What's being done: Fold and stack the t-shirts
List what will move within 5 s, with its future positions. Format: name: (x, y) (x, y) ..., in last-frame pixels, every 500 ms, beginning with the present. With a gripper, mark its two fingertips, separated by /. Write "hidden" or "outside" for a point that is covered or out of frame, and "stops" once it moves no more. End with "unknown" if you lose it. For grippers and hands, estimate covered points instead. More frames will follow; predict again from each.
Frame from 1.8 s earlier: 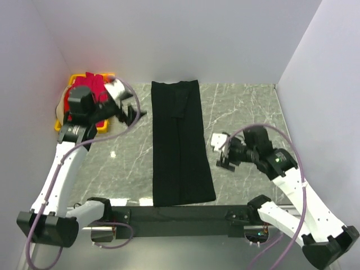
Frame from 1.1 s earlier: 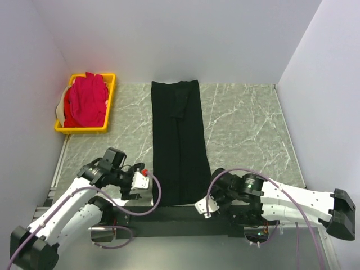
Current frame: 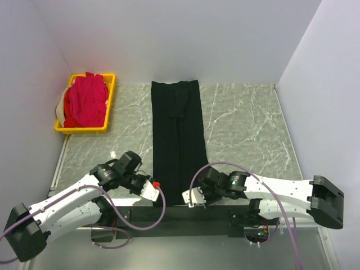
black t-shirt with blue print: (179, 145) (179, 145) (179, 145) (179, 142) (179, 140) (179, 140) (179, 135) (178, 128) (177, 121) stops
robot's left gripper: (154, 188)/(152, 194) (165, 200)/(159, 211) (165, 201)/(161, 209) (166, 199)/(163, 206) (167, 184)/(165, 189) (161, 197)/(161, 197) (160, 180)/(160, 180) (159, 148)/(159, 148) (159, 121)/(159, 121) (158, 111)/(159, 121) (152, 108)/(156, 112)
robot's right gripper: (205, 196)/(205, 196) (206, 194)/(206, 194) (207, 193)/(207, 193) (208, 192)/(208, 192) (208, 189)/(208, 189) (206, 190)/(206, 190) (207, 178)/(207, 178) (204, 149)/(204, 149) (198, 119)/(198, 119) (198, 119)/(199, 106) (197, 113)/(197, 112)

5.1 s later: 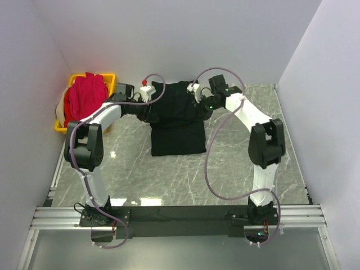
black t-shirt with blue print: (177, 119) (177, 119) (177, 118) (175, 117) (175, 117) (175, 117) (175, 124) (178, 143) (179, 143) (179, 136) (183, 138)
robot's left gripper: (155, 118)/(159, 120) (158, 130)/(161, 131) (159, 119)/(163, 118) (153, 115)/(159, 116) (148, 138)/(151, 148) (150, 142)/(149, 151) (148, 155)/(148, 155) (146, 176)/(146, 176) (149, 148)/(149, 148) (156, 109)/(156, 109) (162, 120)/(162, 120)
robot's right gripper: (194, 120)/(194, 120) (189, 127)/(190, 127) (189, 118)/(192, 117) (197, 120)/(201, 117) (197, 156)/(198, 147) (196, 151)/(196, 149) (198, 152)/(198, 152) (210, 175)/(210, 175) (212, 154)/(212, 154) (202, 117)/(202, 117) (203, 122)/(203, 122)

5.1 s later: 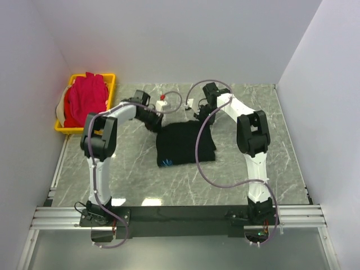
black t-shirt with blue print: (186, 143) (187, 164) (186, 161) (186, 158) (186, 158) (186, 149) (186, 148) (186, 148) (186, 148) (208, 136) (238, 129)
robot's left gripper: (162, 133)/(162, 133) (159, 149)/(159, 149) (160, 136)/(162, 137) (151, 119)/(156, 121) (169, 142)/(171, 140) (166, 129)/(168, 128) (172, 157)/(174, 155) (167, 130)/(170, 129) (125, 111)/(136, 108) (121, 115)/(134, 113) (122, 118)/(135, 116)
robot's right gripper: (204, 127)/(204, 127) (208, 150)/(208, 150) (207, 140)/(208, 138) (207, 127)/(212, 123) (194, 141)/(196, 143) (197, 127)/(200, 128) (194, 157)/(196, 160) (206, 131)/(211, 132) (177, 161)/(190, 154) (201, 145)/(214, 140) (237, 139)/(249, 132)

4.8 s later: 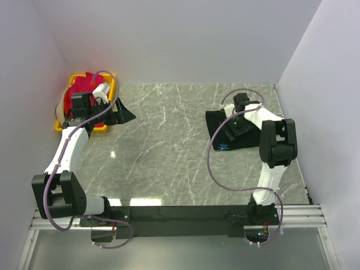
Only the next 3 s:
black t-shirt with blue print: (236, 129) (241, 128) (244, 119) (251, 108) (256, 101) stops
robot's left gripper: (122, 118)/(135, 116) (122, 116)/(134, 114) (121, 116)/(134, 114) (119, 118)/(132, 115) (118, 119)/(131, 116) (117, 116)/(130, 113) (111, 105)/(127, 106)
robot's right gripper: (230, 142)/(242, 135) (238, 127)/(252, 122) (238, 137)/(250, 134) (250, 116)/(262, 116) (254, 111)/(267, 110) (249, 94)/(265, 91) (230, 103)/(247, 98)

